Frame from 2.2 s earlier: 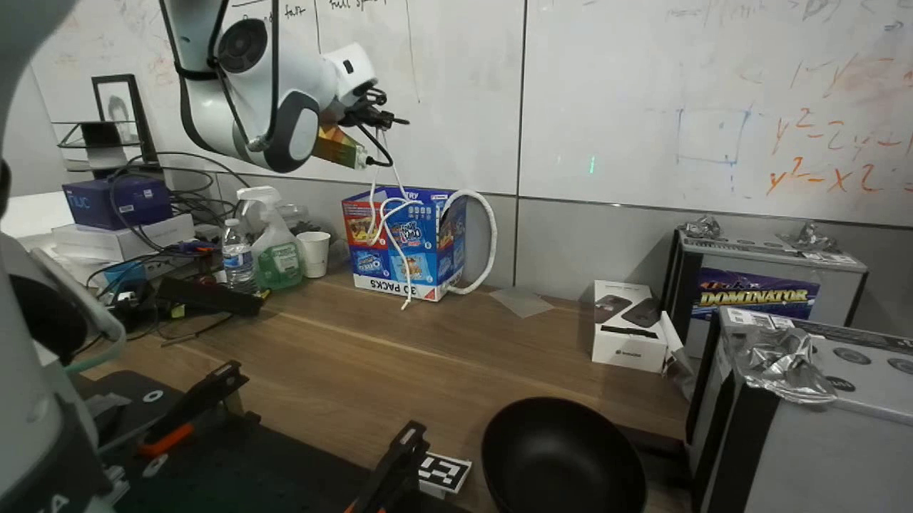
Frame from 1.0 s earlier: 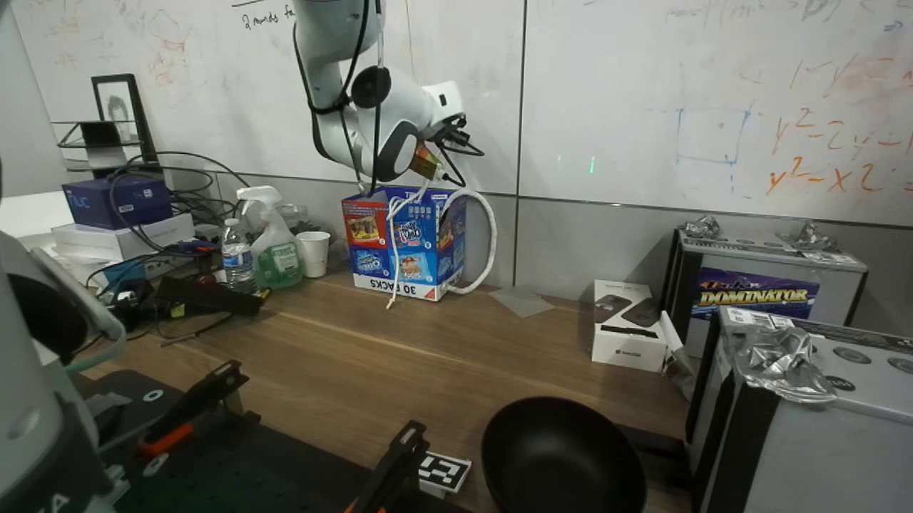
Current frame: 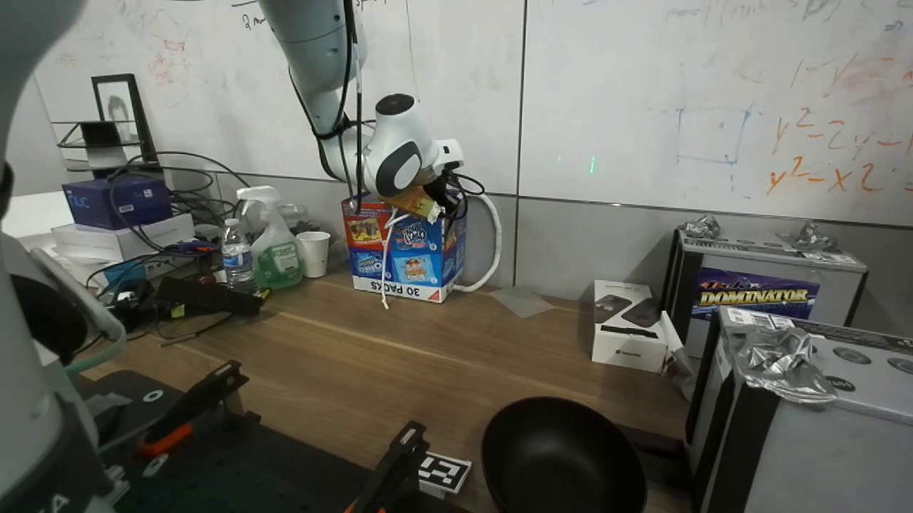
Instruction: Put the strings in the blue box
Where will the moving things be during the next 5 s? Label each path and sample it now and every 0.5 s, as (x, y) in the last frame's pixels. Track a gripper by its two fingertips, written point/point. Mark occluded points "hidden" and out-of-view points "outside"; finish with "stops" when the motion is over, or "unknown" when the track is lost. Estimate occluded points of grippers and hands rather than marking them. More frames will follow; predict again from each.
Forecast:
gripper: (444, 216)/(443, 216) (449, 220)/(439, 217) (453, 208)/(427, 205) (442, 186)/(412, 188) (422, 180)/(391, 186) (410, 187)/(378, 197) (416, 215)/(381, 224) (444, 256)/(406, 259) (441, 272)/(403, 268) (436, 279)/(400, 270) (447, 279)/(413, 269)

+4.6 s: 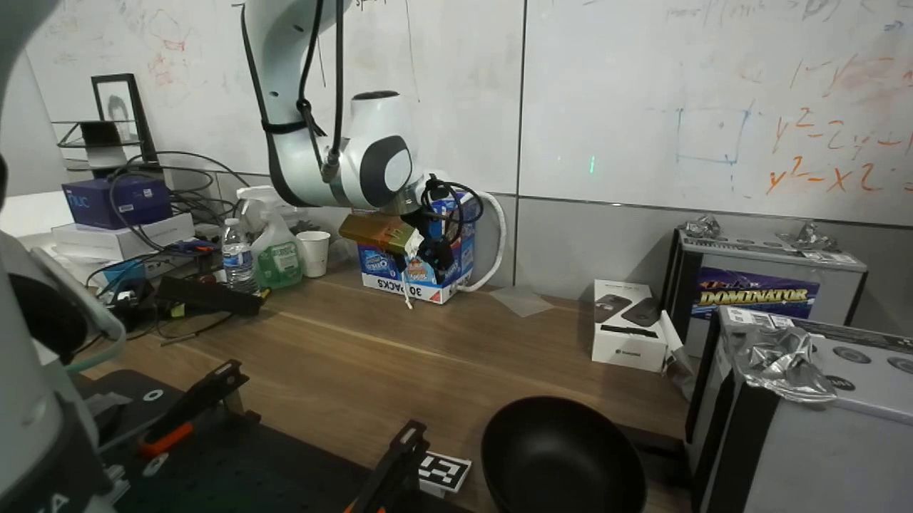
blue snack box: (414, 245) (414, 245) (412, 244) (409, 244) (409, 244) (408, 245) (390, 240) (372, 244) stops
thin white string: (402, 241) (402, 241) (399, 241) (392, 239) (388, 239) (389, 241) (375, 249) (367, 249) stops
thick white rope: (484, 239) (484, 239) (484, 239) (481, 238) (481, 238) (480, 238) (469, 235) (454, 234) stops
gripper: (438, 280)/(403, 270) (450, 277)/(416, 267) (451, 256)/(418, 246) (431, 230)/(401, 218) (422, 208)/(393, 196) (426, 210)/(398, 198) (402, 224)/(372, 216) (395, 219)/(364, 212) (399, 212)/(368, 206) (394, 204)/(362, 198) (367, 215)/(329, 211)

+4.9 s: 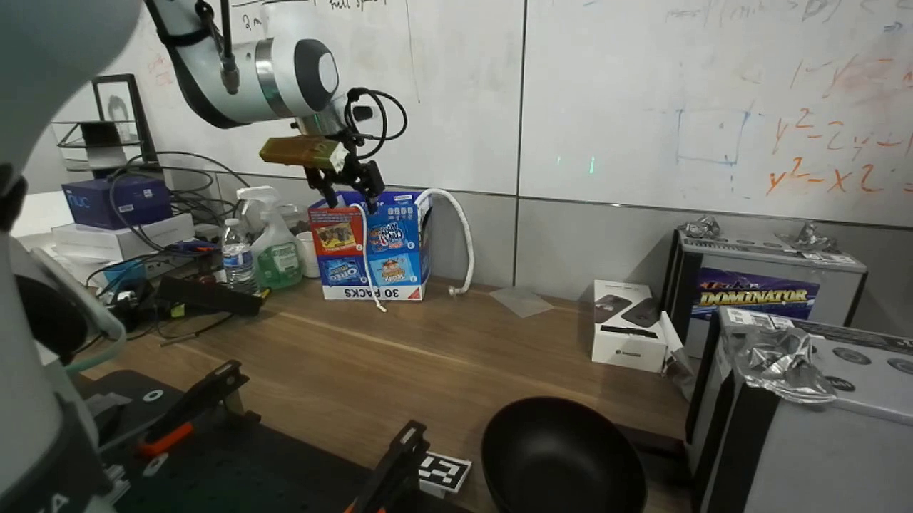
gripper: (371, 211)/(334, 207) (360, 255)/(315, 253) (371, 281)/(324, 279) (376, 299)/(332, 298) (380, 301)/(339, 302) (388, 294)/(349, 298) (386, 294)/(348, 298) (388, 295)/(350, 299) (389, 295)/(351, 299) (380, 300)/(363, 302) (378, 300)/(376, 301)

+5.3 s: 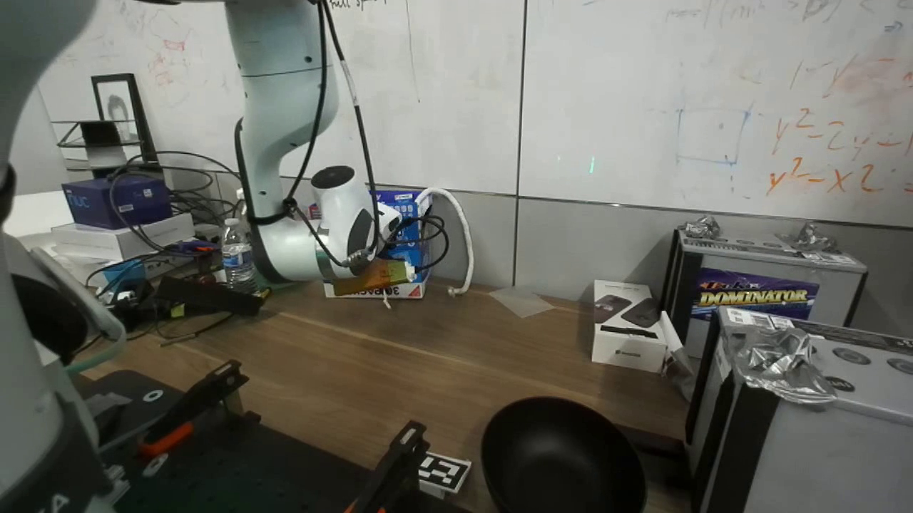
blue snack box: (372, 242) (375, 241) (375, 241) (375, 241) (375, 241) (375, 241) (375, 241) (377, 241) (384, 241) (389, 241) (392, 241)
thin white string: (371, 248) (358, 232) (352, 219) (347, 202) (353, 200) (361, 200) hidden hidden hidden hidden hidden
gripper: (385, 290)/(382, 291) (375, 258)/(373, 259) (363, 222)/(361, 223) (353, 185)/(352, 186) (356, 176)/(355, 177) (389, 170)/(387, 170) (413, 178)/(412, 178) (412, 203)/(407, 204) (426, 203)/(405, 205) (439, 197)/(409, 201) (455, 180)/(422, 187)

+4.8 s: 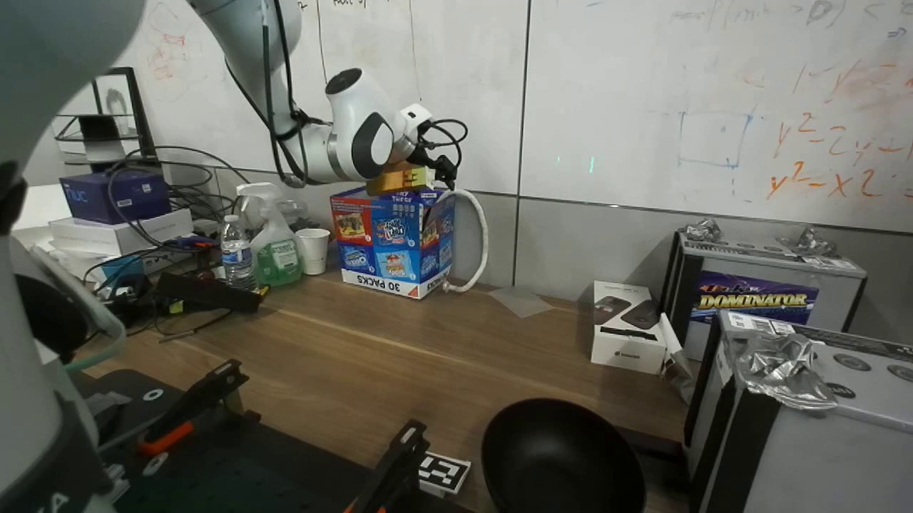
gripper: (449, 188)/(418, 193) (464, 179)/(426, 188) (478, 201)/(435, 207) (498, 254)/(455, 256) (496, 275)/(456, 272) (487, 286)/(451, 281) (482, 290)/(447, 284) (488, 278)/(454, 275) (480, 286)/(446, 282) (475, 293)/(441, 288) (474, 294)/(442, 289)

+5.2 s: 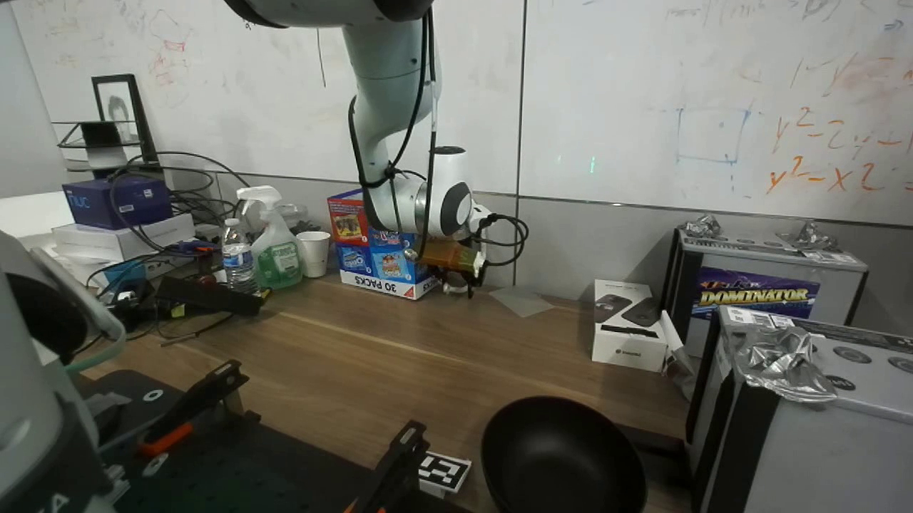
thick white rope: (464, 238) (465, 236) (466, 233) (465, 219) (452, 204) (427, 191) (406, 190) (409, 195) (412, 202) (416, 204) (419, 207)
gripper: (470, 295)/(447, 291) (462, 295)/(457, 294) (468, 277)/(464, 277) (468, 221)/(464, 221) (428, 183)/(424, 183) (378, 160)/(374, 159) (355, 159)/(351, 158) (364, 175)/(360, 174) (366, 193)/(362, 192) (375, 196)/(360, 191) (401, 188)/(370, 178)

